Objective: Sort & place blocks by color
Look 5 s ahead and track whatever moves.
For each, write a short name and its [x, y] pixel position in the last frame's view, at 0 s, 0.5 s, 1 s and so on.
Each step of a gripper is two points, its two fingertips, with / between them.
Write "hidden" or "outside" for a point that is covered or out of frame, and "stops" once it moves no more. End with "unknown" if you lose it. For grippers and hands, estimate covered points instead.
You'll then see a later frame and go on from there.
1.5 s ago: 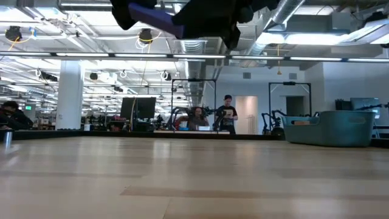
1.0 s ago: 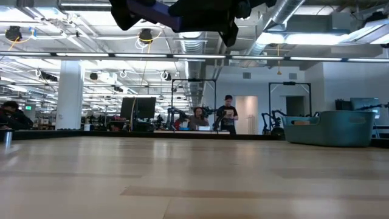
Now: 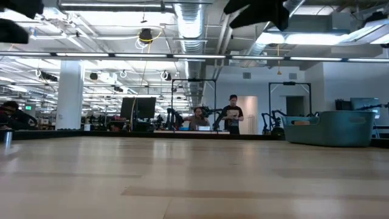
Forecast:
robot's left gripper: outside outside outside outside outside outside outside outside outside outside [1, 45]/outside
robot's right gripper: [224, 15]/[230, 29] [220, 17]/[227, 32] [220, 13]/[227, 30] [217, 20]/[224, 33] [225, 37]/[231, 47] [229, 47]/[235, 55] [228, 49]/[235, 56] [224, 60]/[231, 66] [221, 51]/[226, 59] [225, 51]/[231, 60] outside

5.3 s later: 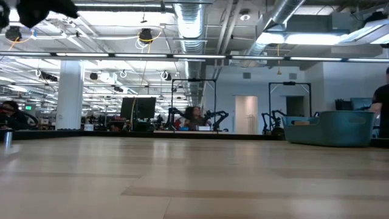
robot's left gripper: [74, 16]/[74, 12] [84, 15]/[84, 15] [82, 12]/[82, 12] [105, 5]/[105, 5] [147, 18]/[147, 18] [147, 24]/[147, 24] [128, 52]/[128, 52] [118, 54]/[118, 54] [113, 46]/[113, 46] [102, 46]/[102, 46] [105, 52]/[105, 52]
robot's right gripper: outside outside outside outside outside [262, 8]/[262, 8] [293, 6]/[293, 6] [301, 18]/[301, 18] [307, 9]/[307, 9] [324, 15]/[323, 16] [319, 36]/[318, 36]

